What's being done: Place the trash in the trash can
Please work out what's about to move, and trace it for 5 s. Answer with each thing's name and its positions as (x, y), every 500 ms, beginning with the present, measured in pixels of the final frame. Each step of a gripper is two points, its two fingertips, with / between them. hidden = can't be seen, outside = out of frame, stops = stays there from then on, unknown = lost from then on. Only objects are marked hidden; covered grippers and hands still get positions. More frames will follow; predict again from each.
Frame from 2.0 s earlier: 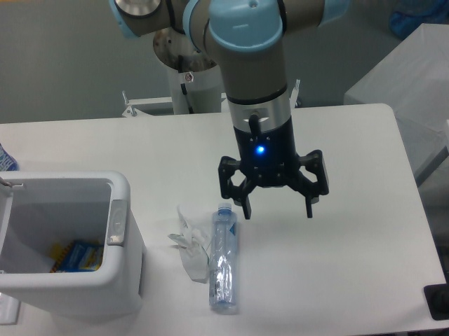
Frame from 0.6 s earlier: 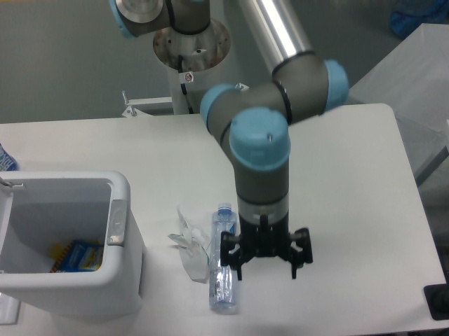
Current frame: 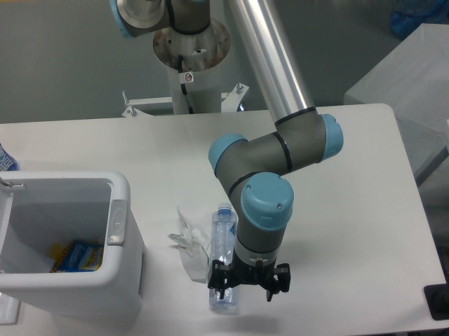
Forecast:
clear plastic bottle: (224, 259) (224, 259) (224, 259) (224, 259) (224, 259) (226, 260) (243, 270) (267, 284) (251, 260) (159, 218) (75, 213)
gripper: (267, 299)/(223, 297) (262, 298)/(220, 296) (248, 297)/(208, 294) (244, 298)/(204, 294) (241, 301)/(207, 298) (237, 299)/(211, 296) (248, 301)/(222, 299) (286, 326)/(250, 321) (295, 310)/(247, 305) (166, 246)/(112, 234) (61, 254)/(12, 237)

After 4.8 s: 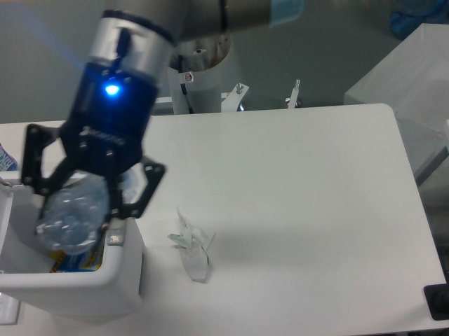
clear plastic bottle: (90, 205) (56, 224) (40, 237) (37, 248) (35, 254) (38, 246) (67, 240) (85, 241) stops
gripper: (90, 244)/(38, 229) (35, 264)/outside (33, 282)/outside (35, 281)/outside (34, 281)/outside (43, 257)/outside (61, 249)/(3, 224) (178, 224)/(117, 212) (239, 205)/(192, 202) (225, 197)/(185, 192) (206, 208)/(168, 201)

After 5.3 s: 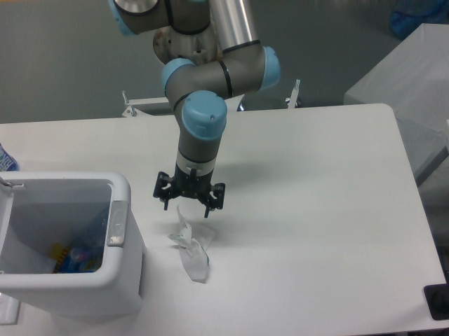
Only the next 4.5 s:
crumpled white plastic wrapper: (193, 249) (193, 249) (199, 254) (210, 263) (222, 271) (185, 263) (110, 243) (44, 228) (53, 255) (54, 258)
gripper: (204, 215)/(168, 208) (201, 222)/(180, 219) (202, 228)/(202, 228) (244, 244)/(244, 244) (284, 253)/(284, 253) (194, 215)/(194, 215) (80, 206)/(80, 206) (63, 212)/(56, 207) (91, 214)/(43, 187) (175, 220)/(116, 201)

